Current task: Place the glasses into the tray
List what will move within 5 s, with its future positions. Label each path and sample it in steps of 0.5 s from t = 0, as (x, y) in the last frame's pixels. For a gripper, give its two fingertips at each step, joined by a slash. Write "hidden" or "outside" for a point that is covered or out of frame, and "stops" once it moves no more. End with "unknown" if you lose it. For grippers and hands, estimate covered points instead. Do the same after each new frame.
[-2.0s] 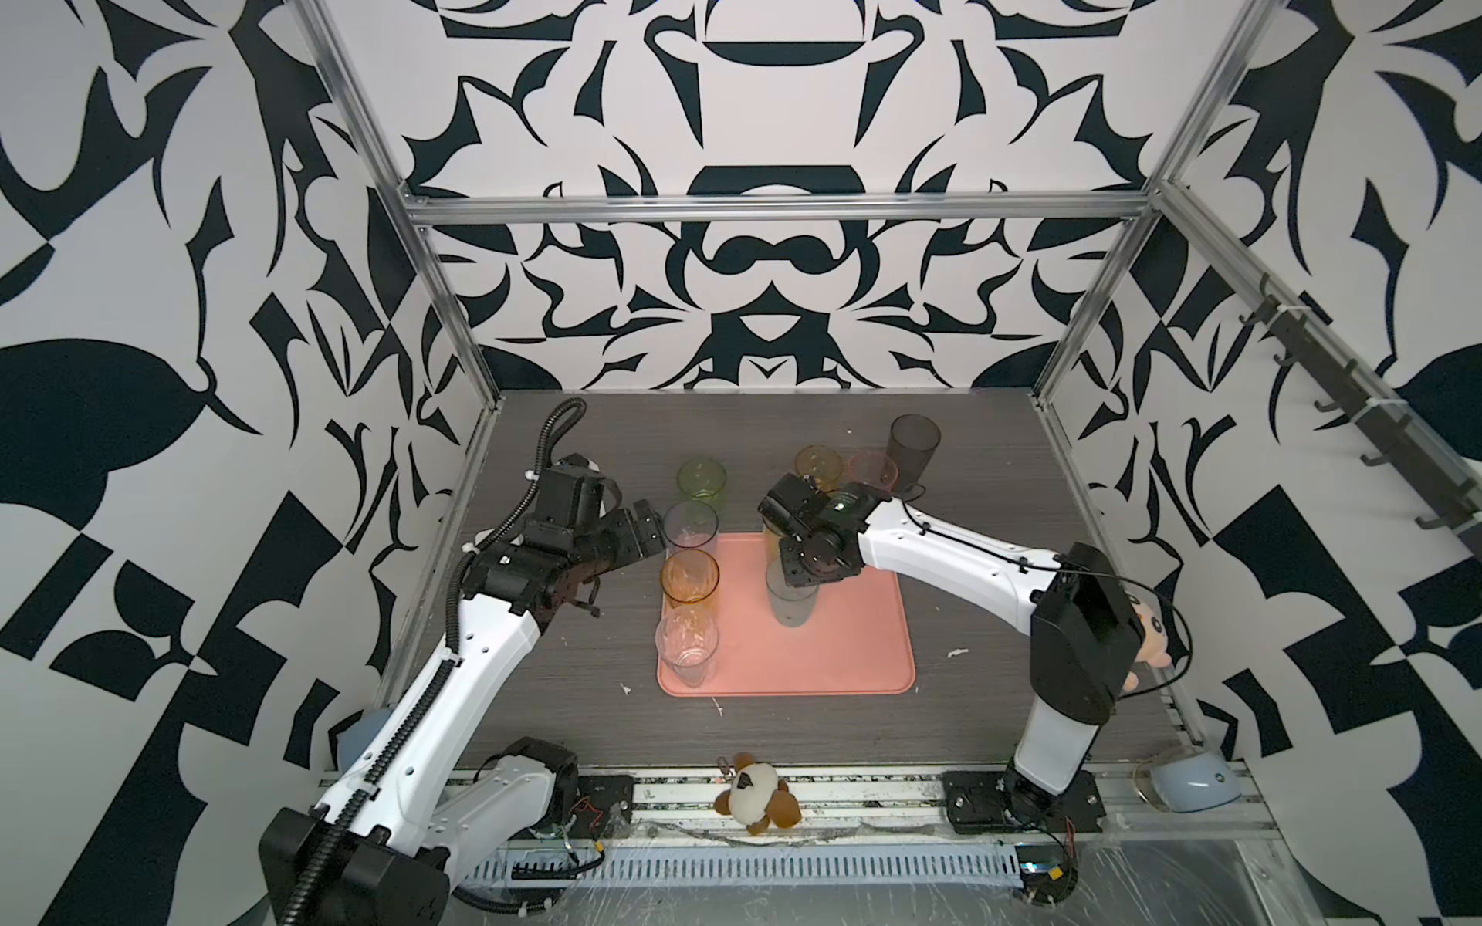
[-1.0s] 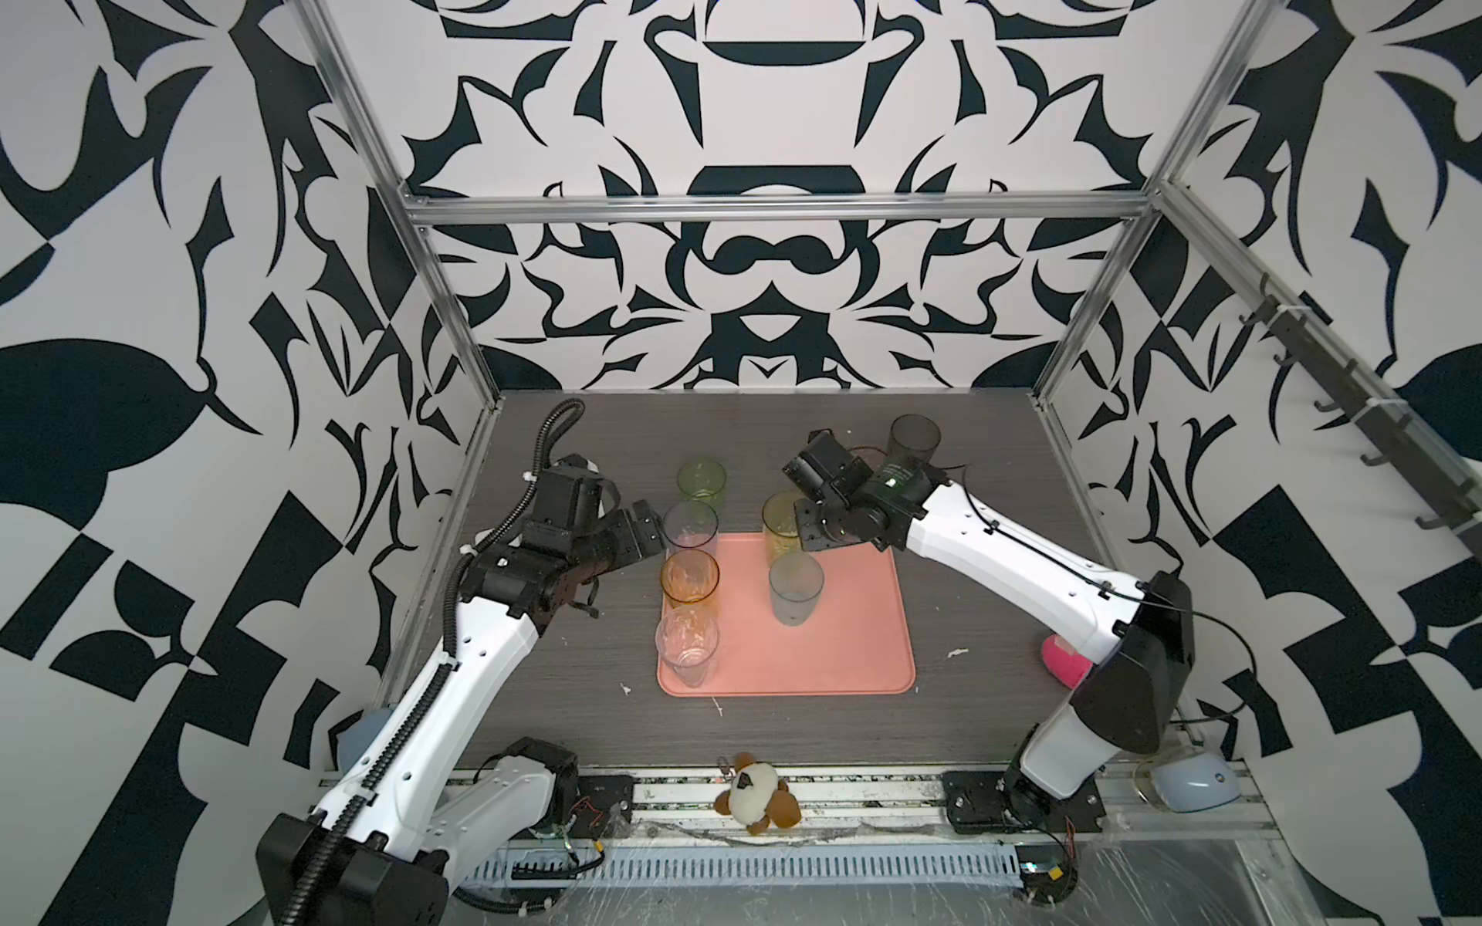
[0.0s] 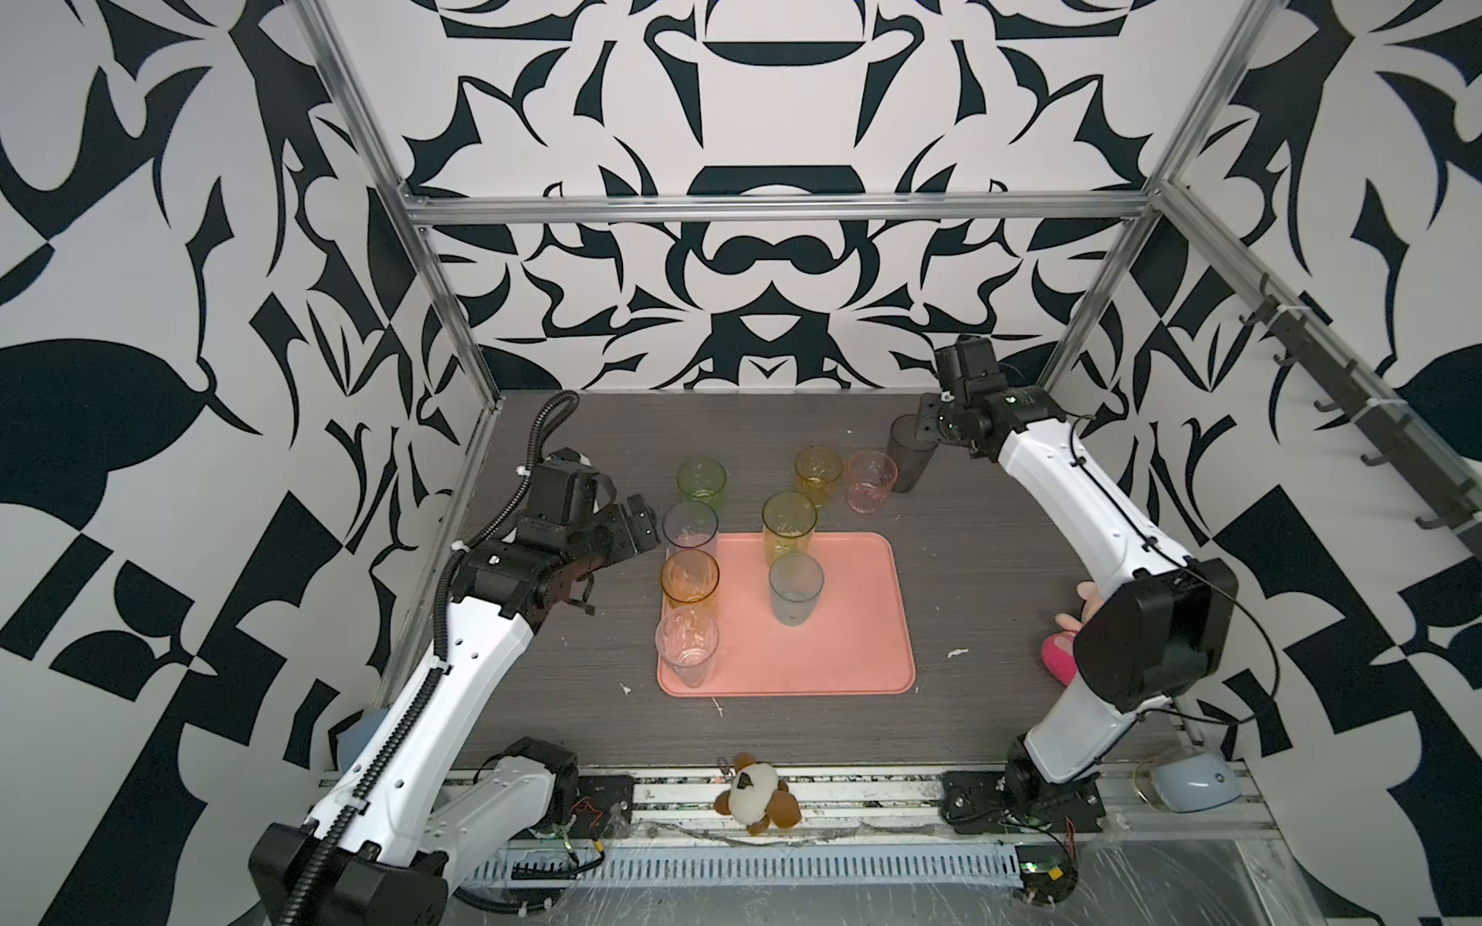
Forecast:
dark gray glass: (910, 451) (910, 451) (910, 451) (910, 451) (910, 451) (909, 453) (916, 454) (932, 450) (956, 452) (950, 519) (918, 561)
robot's right gripper: (930, 419)/(959, 423) (939, 430)/(968, 437) (928, 432)/(954, 439) (928, 435)/(947, 441) (929, 436)/(943, 441) (930, 443)/(936, 445) (936, 447)/(937, 447) (964, 444)/(965, 444) (997, 450)/(997, 450) (990, 521)/(991, 521) (963, 553)/(964, 553)

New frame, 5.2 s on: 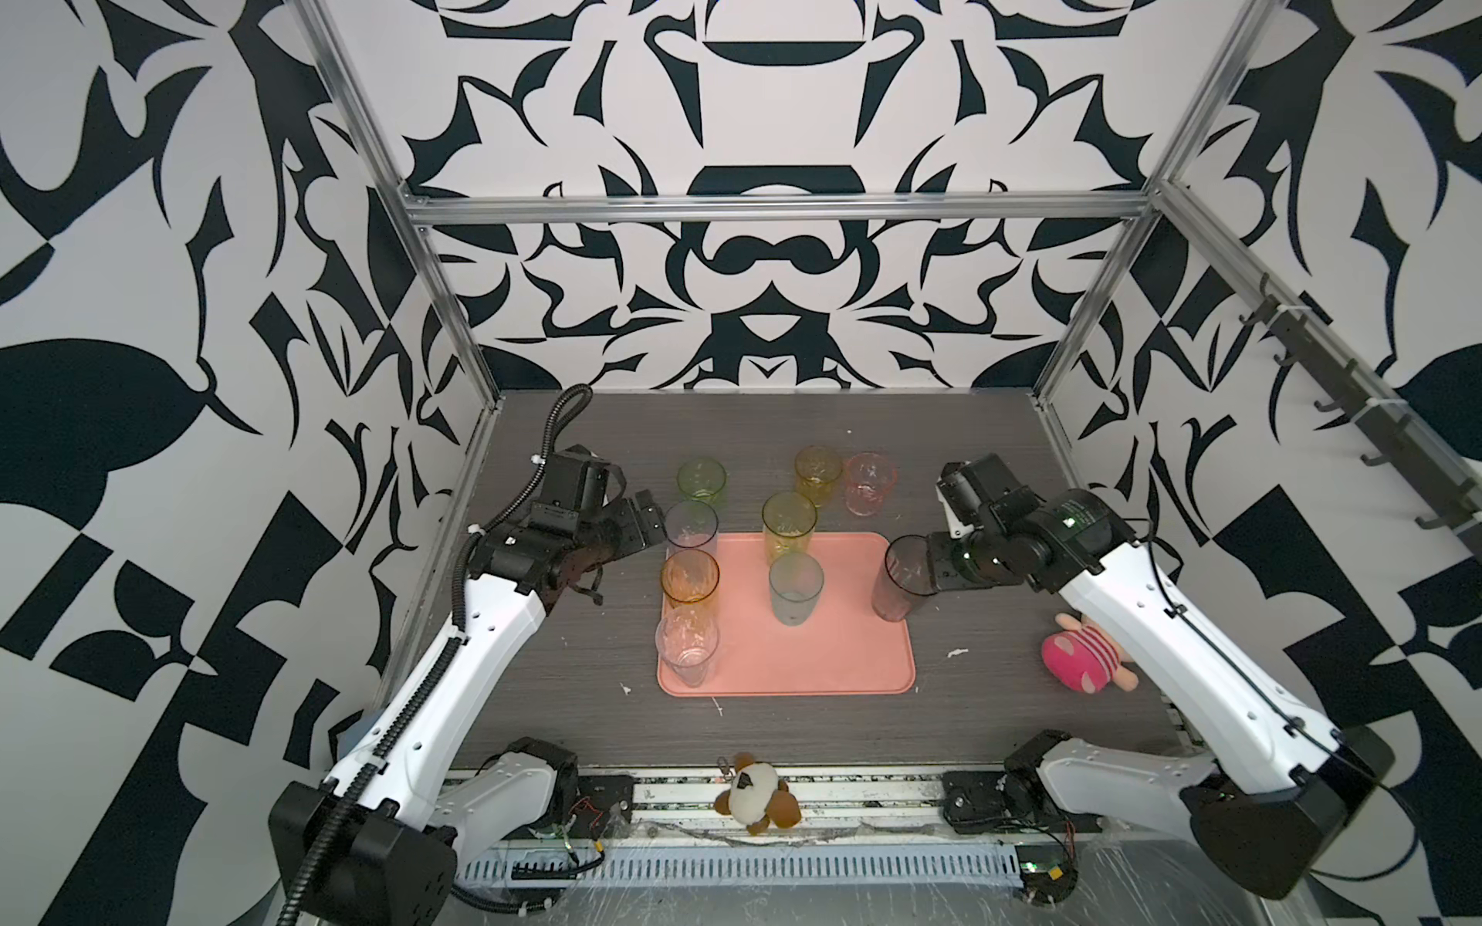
dark gray glass: (905, 576) (869, 602) (834, 627) (809, 639) stops
robot's right gripper: (943, 568)/(944, 568) (909, 598)/(910, 598) (866, 618)/(867, 618) (841, 628)/(842, 628) (828, 627)/(829, 627) (824, 626)/(830, 624) (817, 623)/(824, 621) (807, 612)/(827, 607) (795, 525)/(820, 517) (790, 449)/(816, 442) (745, 432)/(768, 425)

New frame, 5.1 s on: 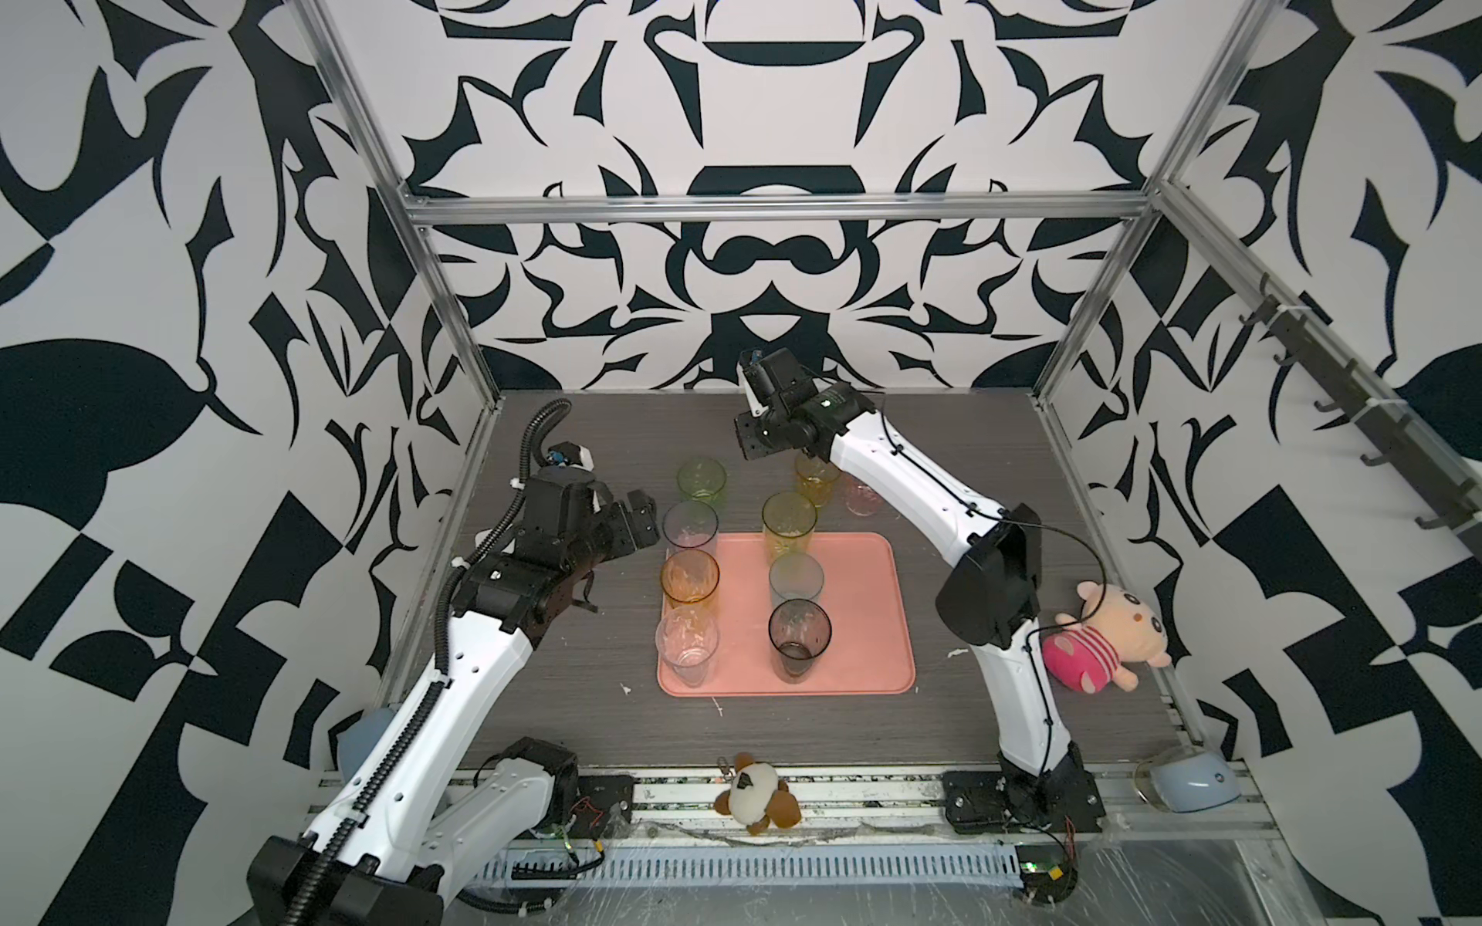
green glass: (702, 486) (702, 486) (702, 486) (702, 486) (702, 486) (700, 484) (699, 484) (706, 463) (734, 428) (790, 442) (838, 476)
robot's right gripper: (738, 436)/(761, 429) (720, 455)/(744, 448) (709, 466)/(732, 459) (709, 477)/(730, 471) (715, 475)/(724, 473) (717, 475)/(719, 474) (719, 474)/(719, 474) (729, 449)/(730, 449) (762, 416)/(762, 416) (820, 422)/(821, 422) (894, 459)/(894, 459)

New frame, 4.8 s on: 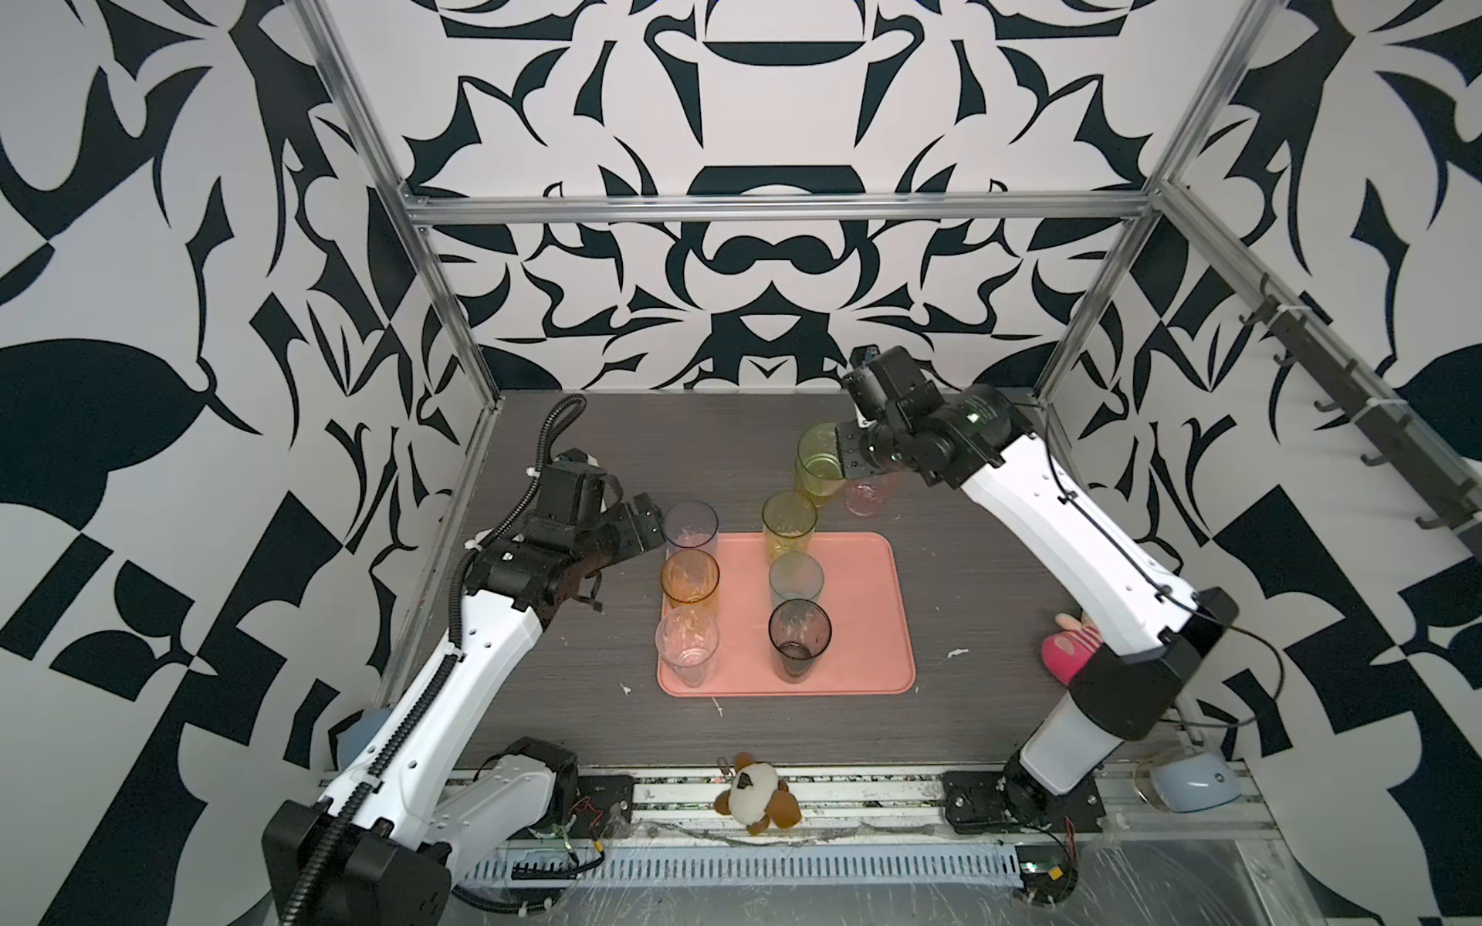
green glass: (822, 458) (862, 501) (882, 537) (871, 544) stops
robot's right gripper: (860, 445)/(860, 445) (924, 493)/(924, 493) (915, 534)/(916, 534) (901, 540)/(901, 540) (897, 543)/(897, 543) (886, 545)/(896, 546) (880, 525)/(905, 527) (872, 463)/(897, 464) (846, 435)/(871, 433) (826, 441)/(848, 438) (822, 448)/(843, 445)

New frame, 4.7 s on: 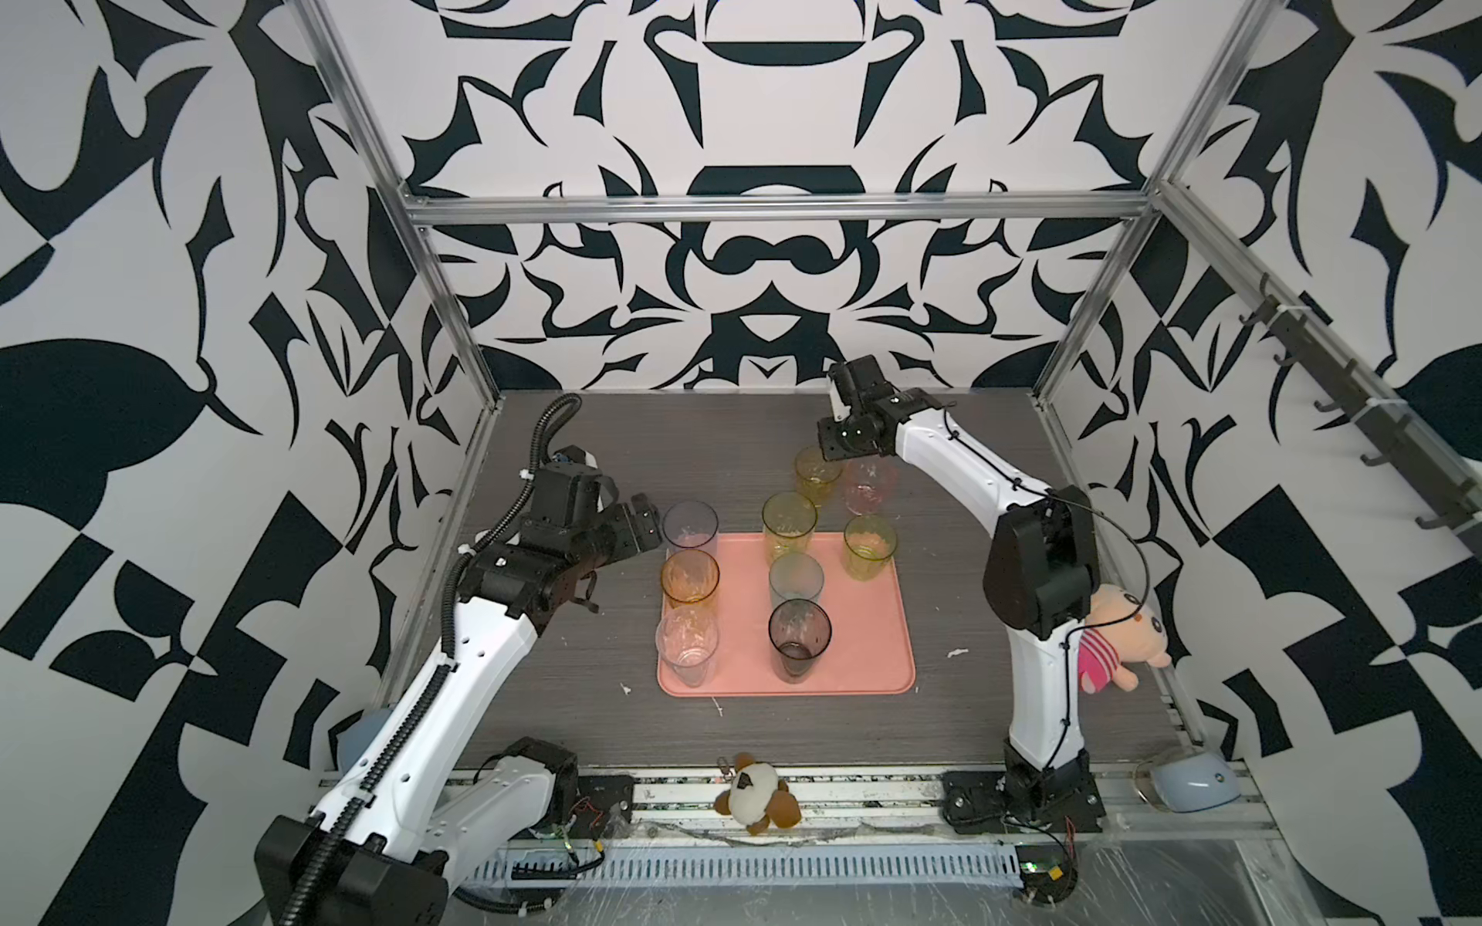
short amber glass: (817, 477) (817, 477) (817, 477) (814, 474) (810, 470) (818, 463) (842, 450) (872, 447) (909, 503) (927, 578) (915, 620)
robot's right gripper: (823, 444)/(845, 441) (821, 452)/(842, 448) (822, 453)/(837, 450) (825, 453)/(833, 451) (827, 454)/(828, 454) (832, 456)/(832, 456) (859, 423)/(859, 423) (905, 441)/(905, 441) (945, 503)/(945, 503) (960, 578)/(961, 578) (945, 618)/(946, 618)

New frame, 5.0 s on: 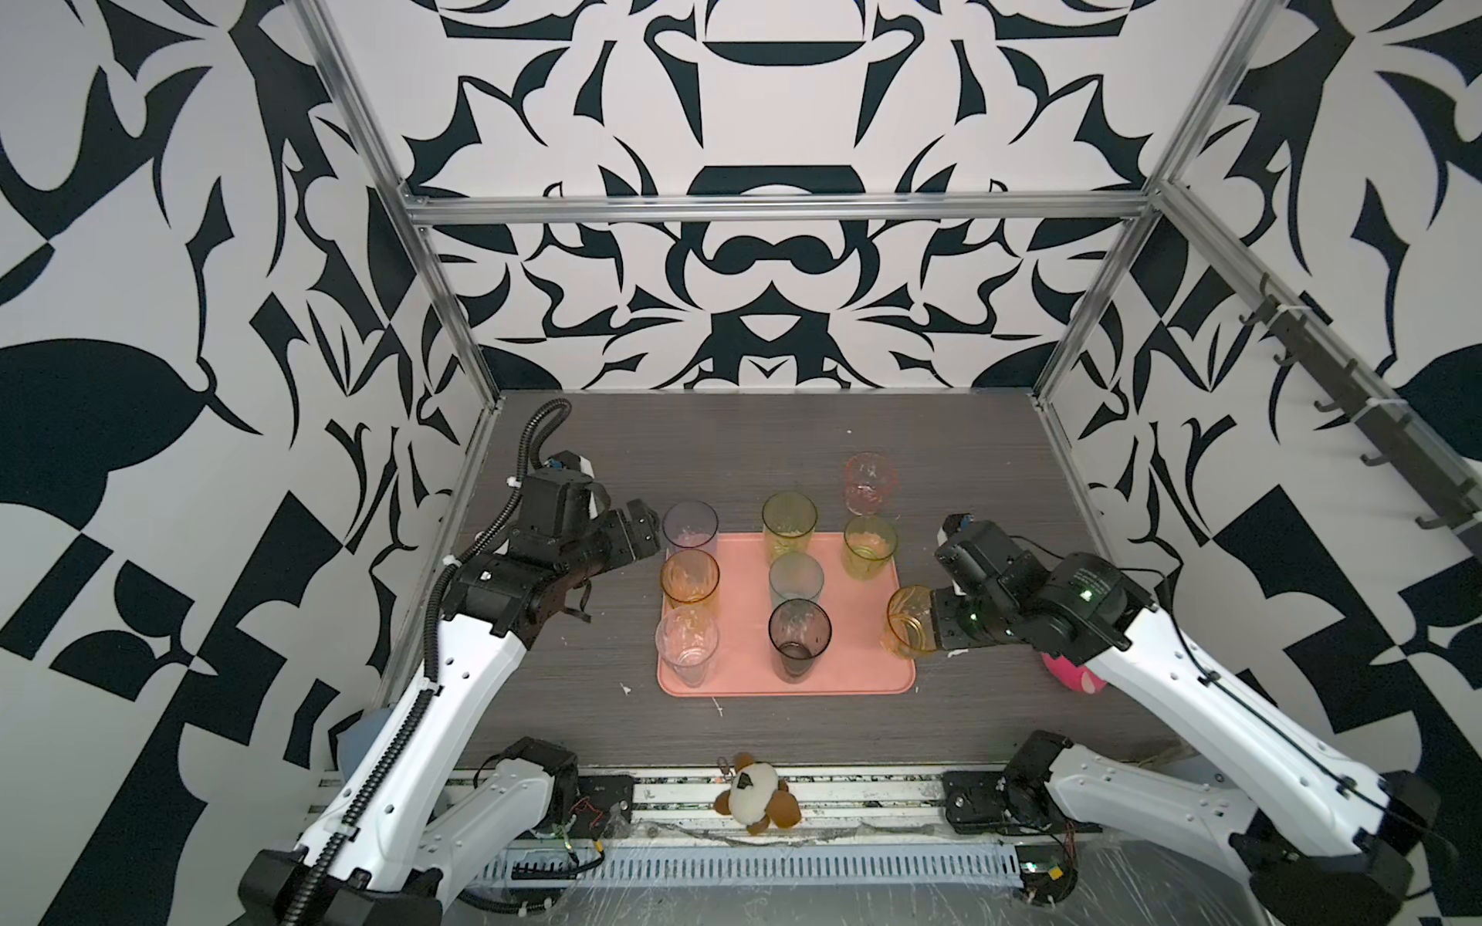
short amber glass: (915, 620) (890, 611) (882, 607) stops
robot's right gripper: (945, 618)/(946, 618) (918, 612)/(919, 612) (907, 607)/(907, 607) (910, 605)/(911, 605) (900, 602)/(901, 602) (890, 601)/(910, 601) (886, 556)/(916, 555) (900, 496)/(931, 495) (892, 458)/(921, 459) (890, 454)/(916, 457) (888, 466)/(914, 469)

